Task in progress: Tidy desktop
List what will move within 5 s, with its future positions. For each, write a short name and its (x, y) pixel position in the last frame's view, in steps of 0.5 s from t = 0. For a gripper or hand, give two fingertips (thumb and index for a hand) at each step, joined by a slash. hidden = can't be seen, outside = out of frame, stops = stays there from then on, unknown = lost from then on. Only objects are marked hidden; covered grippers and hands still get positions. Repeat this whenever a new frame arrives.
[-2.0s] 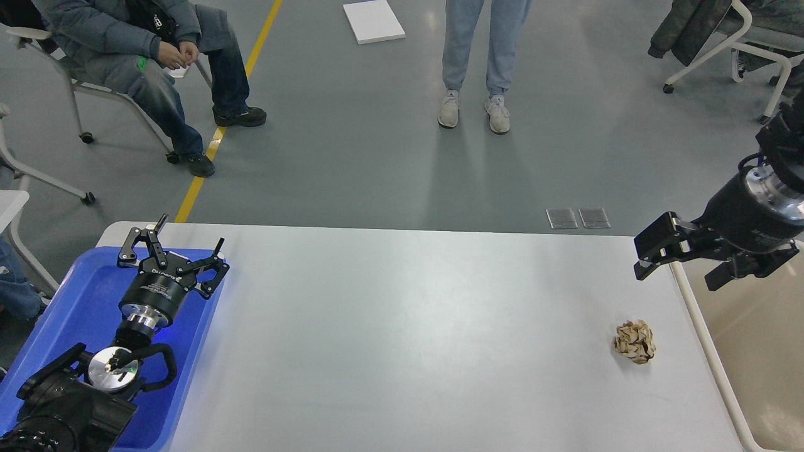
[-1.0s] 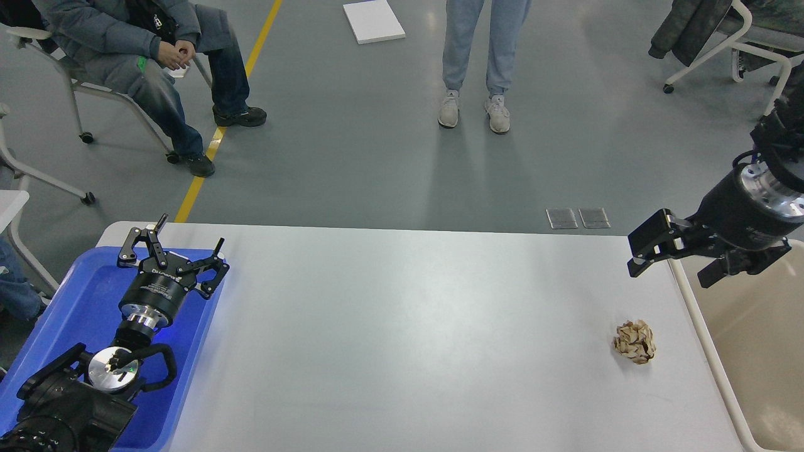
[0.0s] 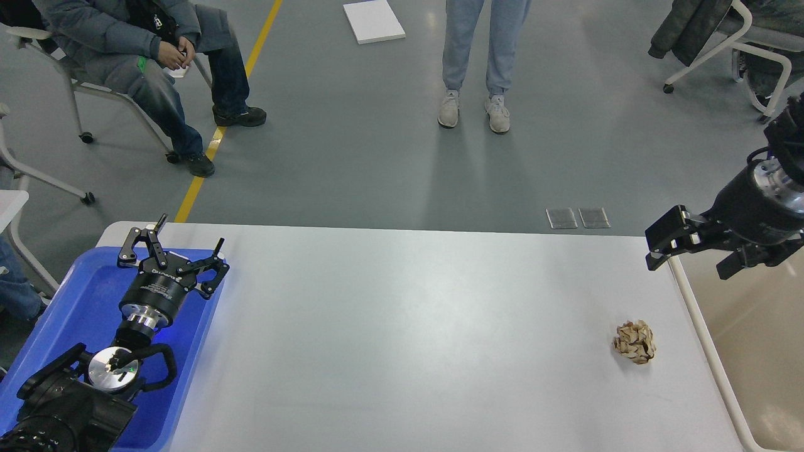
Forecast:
crumpled brown paper ball: (634, 342) (634, 342) (634, 342) (634, 342) (634, 342) (634, 342) (635, 341) (635, 339) (636, 334) (661, 296) (686, 258)
robot's right gripper: (638, 252)/(701, 262) (651, 242)/(712, 254) (635, 271)/(689, 284) (612, 306)/(662, 318) (605, 322)/(653, 332) (612, 323)/(660, 332) (614, 325)/(660, 334) (618, 333)/(632, 334) (623, 333)/(623, 333) (650, 308)/(650, 308) (674, 253)/(674, 253)

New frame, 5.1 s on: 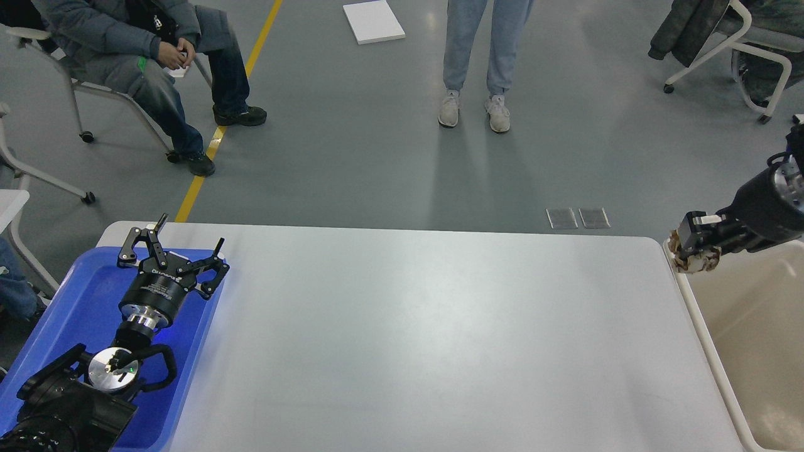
crumpled brown paper ball: (692, 250) (710, 204) (737, 205) hidden hidden (801, 315) (788, 335) (759, 359) (739, 412) hidden hidden
robot's right gripper: (679, 244)/(679, 244) (692, 198)/(692, 198) (710, 199)/(710, 199) (779, 218)/(779, 218) outside outside (793, 317)/outside (781, 300)/outside (798, 256)/outside (782, 152)/outside (710, 139)/(753, 173)

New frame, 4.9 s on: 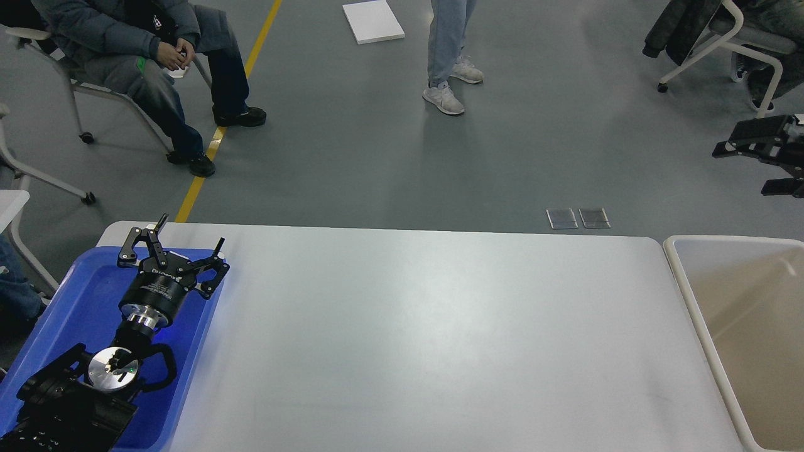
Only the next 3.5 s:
hand on the left: (182, 55)/(181, 65) (182, 55)/(181, 65) (182, 56)/(181, 66) (180, 54)/(180, 65) (178, 52)/(179, 62) (30, 15)/(31, 23) (89, 39)/(86, 49) (171, 53)/(167, 64)
robot's right gripper: (721, 132)/(762, 168) (689, 176)/(741, 198) (641, 172)/(686, 196) (605, 60)/(610, 112) outside/(667, 39) (757, 76)/(685, 104) (721, 156)/(656, 173) (701, 172)/(637, 188)

